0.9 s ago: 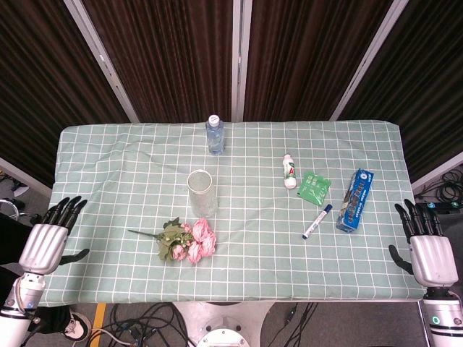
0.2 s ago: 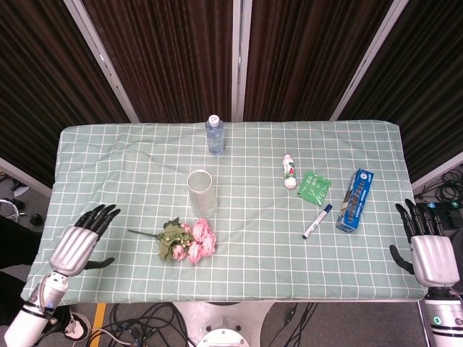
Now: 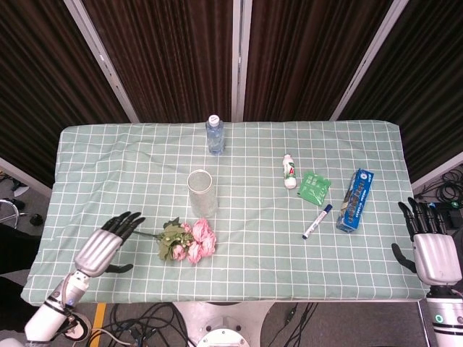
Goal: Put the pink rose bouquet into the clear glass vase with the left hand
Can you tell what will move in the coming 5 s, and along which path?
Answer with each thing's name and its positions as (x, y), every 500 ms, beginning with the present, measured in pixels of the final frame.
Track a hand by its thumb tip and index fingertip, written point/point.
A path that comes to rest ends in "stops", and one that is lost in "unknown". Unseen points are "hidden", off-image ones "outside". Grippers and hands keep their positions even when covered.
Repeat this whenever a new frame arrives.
pink rose bouquet: (185, 241) (185, 241) (185, 241) (185, 241) (181, 245) (172, 248) (164, 235) (135, 198) (114, 150) (115, 124) (144, 122)
left robot hand: (132, 265)/(145, 218) (174, 267)/(192, 222) (182, 265)/(201, 220) (184, 260)/(203, 218) (182, 259)/(201, 220) (173, 256)/(190, 227) (162, 244)/(175, 213) (129, 212)/(135, 177) (106, 172)/(100, 131) (110, 149)/(94, 102) (144, 139)/(122, 101)

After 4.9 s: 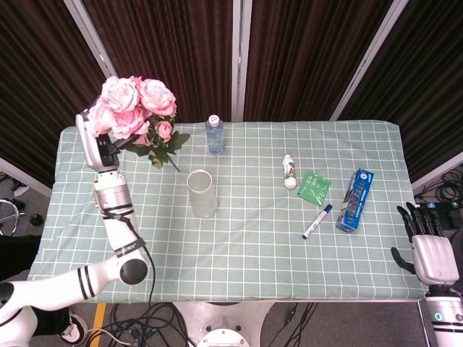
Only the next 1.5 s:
pink rose bouquet: (137, 118) (168, 136) (190, 156) (203, 161)
left robot hand: (138, 136)/(116, 98) (166, 153)/(147, 116) (185, 173)/(177, 131) (186, 171)/(160, 119)

